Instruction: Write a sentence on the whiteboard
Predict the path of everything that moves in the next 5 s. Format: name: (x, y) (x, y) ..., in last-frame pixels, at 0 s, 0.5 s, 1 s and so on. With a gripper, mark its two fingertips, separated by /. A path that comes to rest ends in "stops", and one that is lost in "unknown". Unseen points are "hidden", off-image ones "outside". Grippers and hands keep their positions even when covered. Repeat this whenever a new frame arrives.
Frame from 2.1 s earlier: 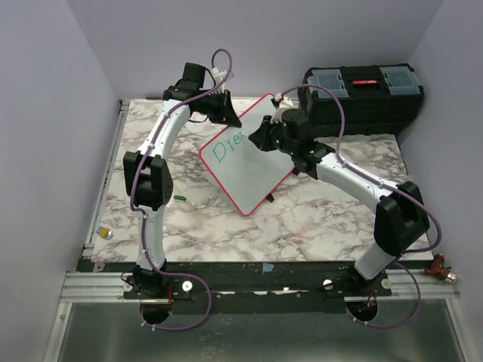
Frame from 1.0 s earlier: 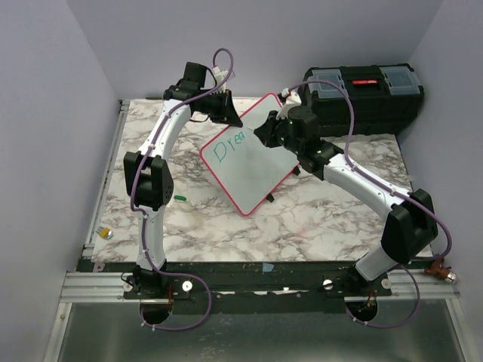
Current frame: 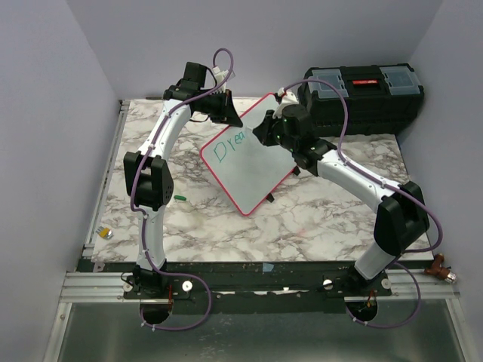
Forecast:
green-ink white marker: (257, 133) (260, 137) (261, 139) (260, 131) (264, 136) (264, 135) (261, 127) (265, 130) (268, 135) (270, 140) (269, 148)
robot's right gripper: (256, 130)/(257, 130) (258, 137)/(259, 137) (259, 138)/(260, 138) (257, 129)/(258, 129) (261, 134)/(262, 134) (261, 133)/(263, 133) (259, 126)/(260, 126) (262, 127)/(263, 127) (266, 134)/(267, 134) (269, 133)/(270, 133) (265, 147)/(266, 147)

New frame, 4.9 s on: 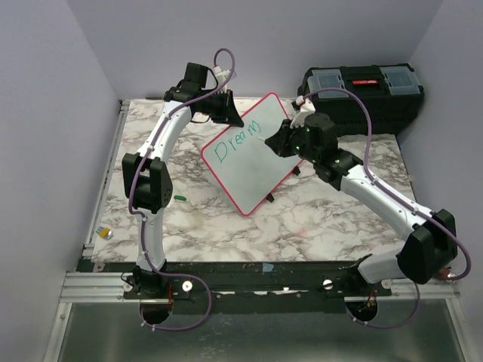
green-ink white marker: (271, 143) (259, 168) (246, 182) (244, 182) (242, 182) (243, 187) (246, 186) (248, 183) (247, 179) (246, 183) (247, 185)
robot's right gripper: (267, 141)/(268, 141) (254, 167)/(255, 167) (243, 181)/(244, 180) (241, 180)/(242, 179) (239, 180)/(240, 179) (240, 186)/(241, 185) (245, 185)/(246, 185) (245, 179)/(246, 178) (244, 176)/(245, 175) (242, 178)/(243, 178) (245, 184)/(246, 183)

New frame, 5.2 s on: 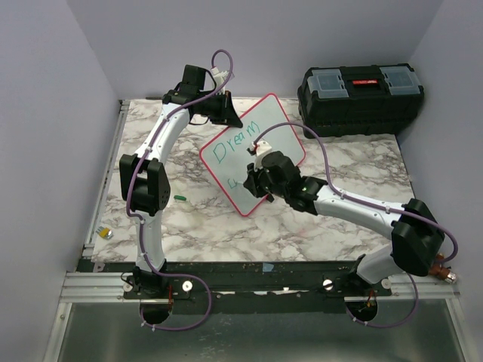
robot's right gripper: (246, 182)/(247, 181) (242, 176)/(243, 175) (242, 181)/(243, 180) (243, 181)/(244, 180) (242, 177)/(243, 177) (243, 175)/(244, 174) (244, 175)/(245, 174) (246, 178)/(247, 177) (247, 185)/(248, 184) (245, 177)/(246, 176) (250, 170)/(252, 169)

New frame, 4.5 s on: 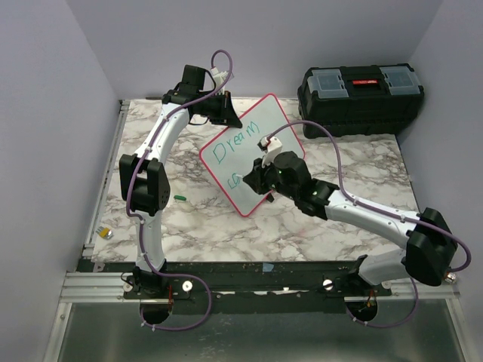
green-ink white marker: (248, 180) (248, 177) (249, 174) (251, 174) (253, 179) (251, 175) (250, 171) (254, 175) (253, 172) (253, 166) (256, 168)
robot's right gripper: (245, 177)/(246, 177) (250, 170)/(251, 169) (248, 170)/(250, 169) (247, 170)/(248, 169) (251, 179)/(253, 178) (248, 171)/(249, 171) (247, 165)/(249, 165) (253, 173)/(254, 173) (251, 169)/(252, 169) (251, 162)/(252, 162) (256, 167)/(257, 167)

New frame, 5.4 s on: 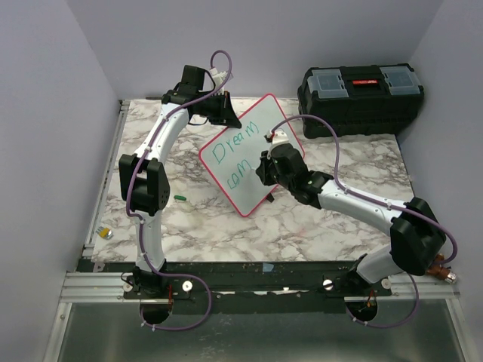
green-ink white marker: (260, 173) (260, 168) (260, 163) (263, 158) (260, 157) (261, 163) (265, 167) (271, 157) (270, 165) (267, 174) (259, 188)
robot's right gripper: (258, 170)/(259, 170) (258, 161)/(259, 160) (259, 161)/(260, 160) (262, 157)/(264, 156) (258, 155)/(259, 155) (258, 163)/(259, 162) (265, 165)/(266, 165) (271, 152)/(272, 152) (273, 153)/(274, 153) (263, 177)/(264, 176) (254, 188)/(255, 187)

